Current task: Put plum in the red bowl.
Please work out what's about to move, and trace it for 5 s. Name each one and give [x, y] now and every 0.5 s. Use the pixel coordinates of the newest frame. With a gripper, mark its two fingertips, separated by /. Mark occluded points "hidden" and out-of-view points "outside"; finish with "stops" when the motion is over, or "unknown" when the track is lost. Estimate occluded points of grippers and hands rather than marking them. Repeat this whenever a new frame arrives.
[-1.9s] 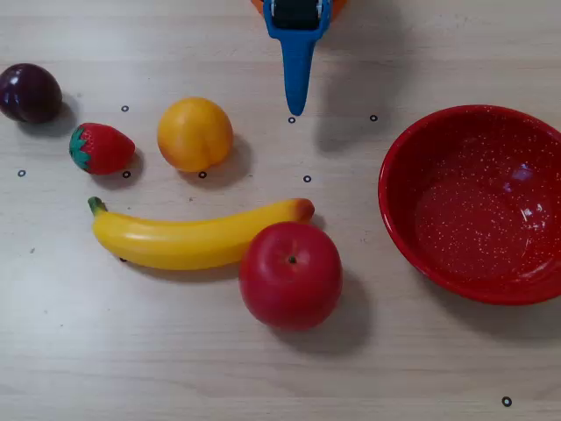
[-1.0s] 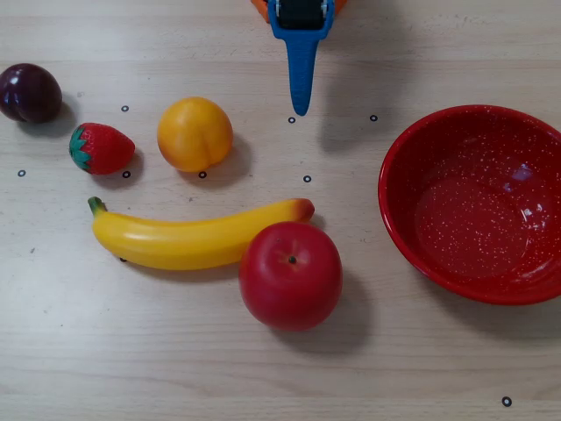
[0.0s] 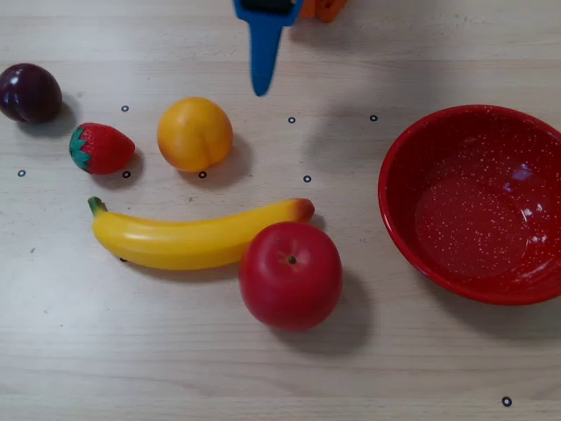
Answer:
blue robot gripper: [261, 91]/[260, 95] [183, 68]/[176, 72] [118, 52]/[104, 57] [71, 45]/[52, 53] [24, 39]/[0, 48] [40, 55]/[0, 76] [41, 75]/[0, 112] [38, 81]/[0, 126] [35, 82]/[0, 134] [33, 82]/[0, 140] [35, 83]/[0, 142]

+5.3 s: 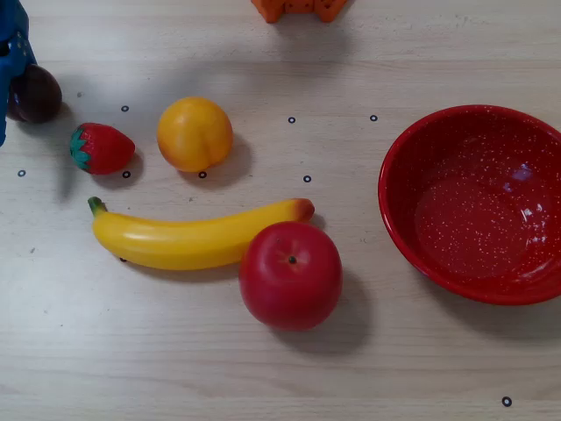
dark purple plum: [30, 93] [30, 93] [30, 93] [30, 93] [28, 85] [14, 44] [0, 3] [74, 0] hidden [505, 112] [507, 206]
blue robot gripper: [39, 84]/[0, 145] [39, 84]/[16, 146] [38, 84]/[30, 145] [37, 82]/[35, 137] [37, 82]/[36, 136] outside outside outside outside [480, 119]/[544, 153] [471, 180]/[558, 215]

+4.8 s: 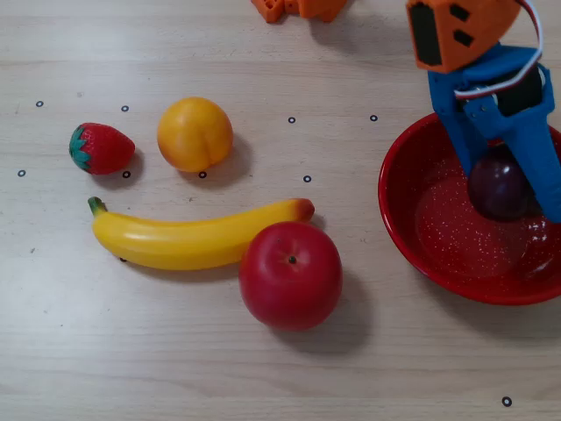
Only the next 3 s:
dark purple plum: [505, 182] [509, 240] [450, 184] [460, 205] [468, 206] stops
blue robot gripper: [475, 182]/[558, 220] [464, 177]/[558, 208] [454, 146]/[493, 167] [317, 61]/[318, 67] [269, 77]/[268, 81] [275, 114]/[273, 118] [289, 111]/[288, 114]

